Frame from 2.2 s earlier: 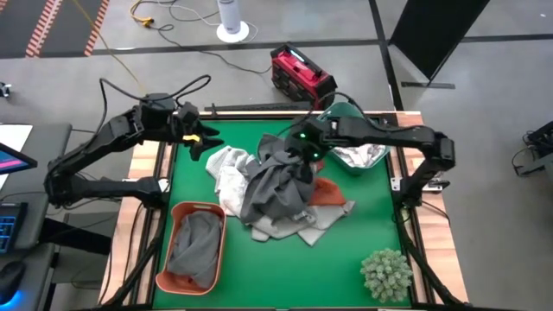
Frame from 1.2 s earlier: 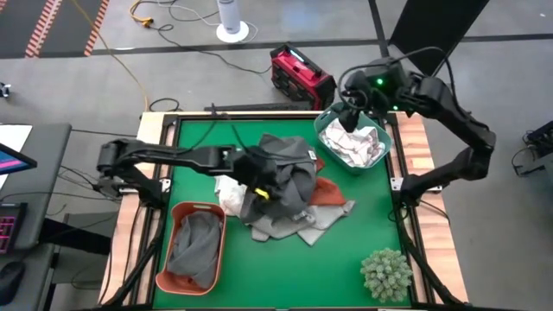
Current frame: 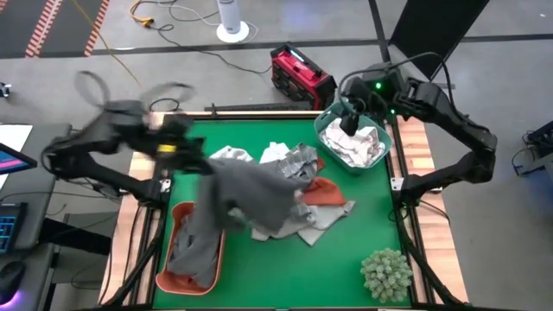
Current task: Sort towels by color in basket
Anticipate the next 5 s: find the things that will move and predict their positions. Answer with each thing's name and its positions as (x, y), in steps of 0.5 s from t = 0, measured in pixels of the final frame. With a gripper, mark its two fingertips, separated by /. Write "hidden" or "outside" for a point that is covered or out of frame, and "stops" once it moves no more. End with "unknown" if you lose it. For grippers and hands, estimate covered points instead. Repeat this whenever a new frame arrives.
dark gray towel: (244, 197) (207, 212) (202, 228) (209, 233) stops
robot's left gripper: (221, 170)/(221, 170) (177, 195)/(177, 195) (201, 240)/(201, 240) (195, 247)/(195, 247) (205, 245)/(207, 246) (194, 240)/(204, 241) (180, 219)/(186, 227) (216, 192)/(222, 197) (216, 219)/(221, 227) (209, 222)/(209, 222) (205, 215)/(207, 219)
robot's right gripper: (331, 110)/(339, 95) (330, 108)/(339, 94) (315, 113)/(323, 99) (315, 117)/(321, 103) (314, 117)/(321, 102) (315, 117)/(321, 103) (314, 116)/(321, 102) (312, 115)/(319, 101) (310, 122)/(316, 107) stops

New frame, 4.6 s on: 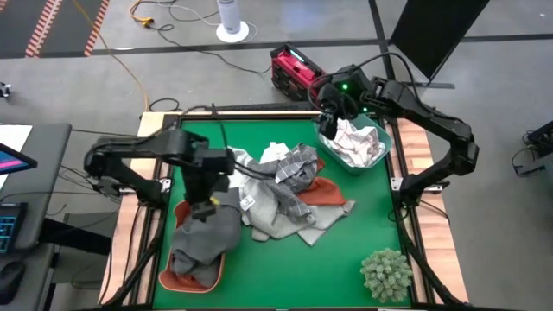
dark gray towel: (207, 230) (207, 230) (194, 238) (180, 246) (170, 252) (176, 249) (180, 246) stops
robot's left gripper: (202, 222)/(202, 222) (205, 212)/(208, 218) (209, 224)/(214, 233) (198, 243)/(198, 243) (135, 247)/(135, 247) (194, 230)/(194, 230) (216, 230)/(216, 230) (220, 228)/(228, 231) (175, 213)/(183, 219) (156, 228)/(157, 239) (146, 230)/(145, 240)
robot's right gripper: (311, 121)/(317, 106) (310, 120)/(316, 105) (312, 121)/(318, 107) (311, 121)/(317, 106) (309, 119)/(315, 104) (309, 119)/(316, 104) (311, 121)/(317, 106) (312, 122)/(317, 107) (311, 122)/(317, 107) (311, 135)/(316, 121) (308, 137)/(311, 121)

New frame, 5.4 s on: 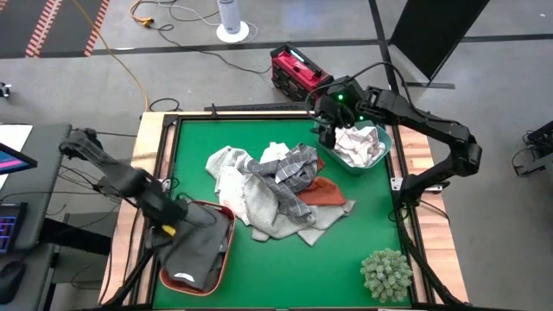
dark gray towel: (191, 245) (194, 248) (196, 247) (197, 241) (198, 237) stops
gray checkered towel: (286, 180) (286, 180) (286, 180) (286, 180) (286, 180) (286, 181) (274, 176) (255, 165) (234, 159) (209, 169) (190, 177)
robot's left gripper: (168, 237)/(168, 237) (209, 227)/(209, 227) (208, 239)/(208, 239) (216, 231)/(222, 233) (198, 220)/(199, 225) (205, 181)/(207, 188) (202, 165)/(201, 175) (216, 153)/(217, 168) (234, 158)/(235, 168) (173, 182)/(173, 182) (53, 152)/(53, 152)
robot's right gripper: (309, 131)/(313, 116) (305, 127)/(310, 112) (300, 135)/(304, 118) (290, 155)/(291, 139) (266, 184)/(268, 169) (262, 188)/(268, 179) (234, 162)/(234, 162) (219, 143)/(219, 143) (214, 139)/(214, 137) (236, 147)/(236, 139) (238, 161)/(241, 147)

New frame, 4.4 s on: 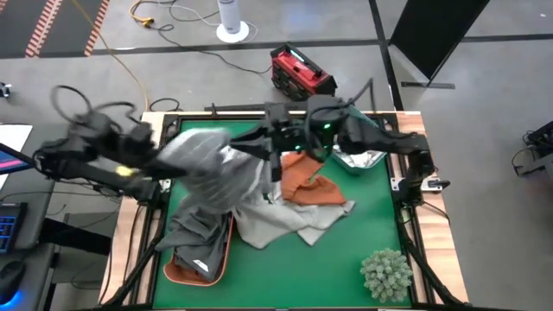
gray checkered towel: (213, 168) (194, 176) (175, 184) (164, 194) (164, 206) (175, 222) (190, 236) stops
robot's left gripper: (192, 173)/(192, 173) (84, 162)/(84, 162) (78, 156)/(78, 156) (126, 171)/(126, 171) (113, 175)/(113, 175) (116, 209)/(116, 209) (200, 203)/(200, 203) (193, 243)/(193, 243) (211, 234)/(211, 236) (198, 232)/(194, 243) (177, 238)/(173, 248)
robot's right gripper: (231, 145)/(231, 139) (238, 161)/(240, 146) (239, 151)/(243, 139) (240, 149)/(244, 137) (245, 154)/(249, 142) (244, 153)/(249, 141) (245, 145)/(250, 134) (246, 153)/(251, 141) (249, 137)/(254, 126) (248, 141)/(253, 130) (248, 143)/(253, 132)

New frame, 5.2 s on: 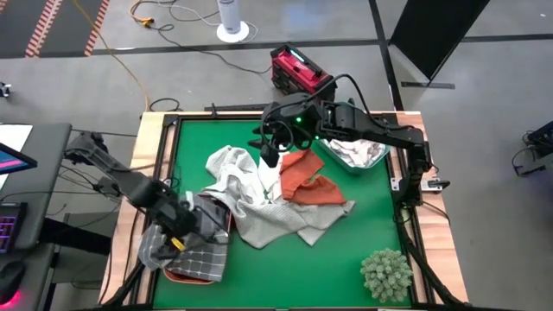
gray checkered towel: (188, 239) (186, 239) (184, 239) (183, 239) (177, 244) (177, 244) (184, 240) (188, 244) (188, 244) (193, 244) (198, 242)
robot's left gripper: (184, 240)/(181, 252) (195, 240)/(193, 249) (184, 232)/(182, 241) (191, 228)/(189, 237) (183, 249)/(181, 255) (179, 221)/(178, 228) (199, 222)/(199, 229) (164, 229)/(162, 236) (158, 235)/(156, 248) (168, 241)/(166, 253) (165, 252)/(165, 253)
robot's right gripper: (248, 143)/(253, 132) (247, 153)/(251, 141) (251, 154)/(255, 142) (251, 151)/(256, 139) (253, 150)/(258, 139) (254, 169)/(259, 157) (253, 170)/(257, 158) (251, 164)/(255, 152) (251, 167)/(255, 155) (251, 164)/(255, 152) (252, 160)/(257, 148)

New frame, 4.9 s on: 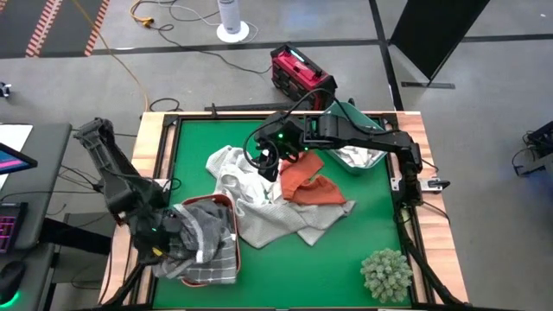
gray checkered towel: (197, 244) (202, 237) (206, 232) (204, 234) (203, 236) (202, 237) (203, 236) (202, 239) (200, 242) stops
robot's left gripper: (169, 251)/(169, 252) (182, 227)/(182, 227) (200, 219)/(200, 220) (186, 229)/(182, 237) (198, 217)/(195, 225) (202, 227)/(200, 234) (197, 227)/(193, 235) (208, 230)/(205, 238) (207, 239)/(204, 246) (214, 224)/(212, 232) (215, 224)/(214, 231)
robot's right gripper: (252, 161)/(257, 149) (250, 155)/(255, 143) (248, 148)/(252, 138) (251, 152)/(255, 142) (249, 152)/(253, 142) (251, 156)/(255, 146) (262, 160)/(267, 147) (262, 165)/(267, 150) (263, 178)/(267, 162) (275, 191)/(278, 176) (274, 188)/(277, 173)

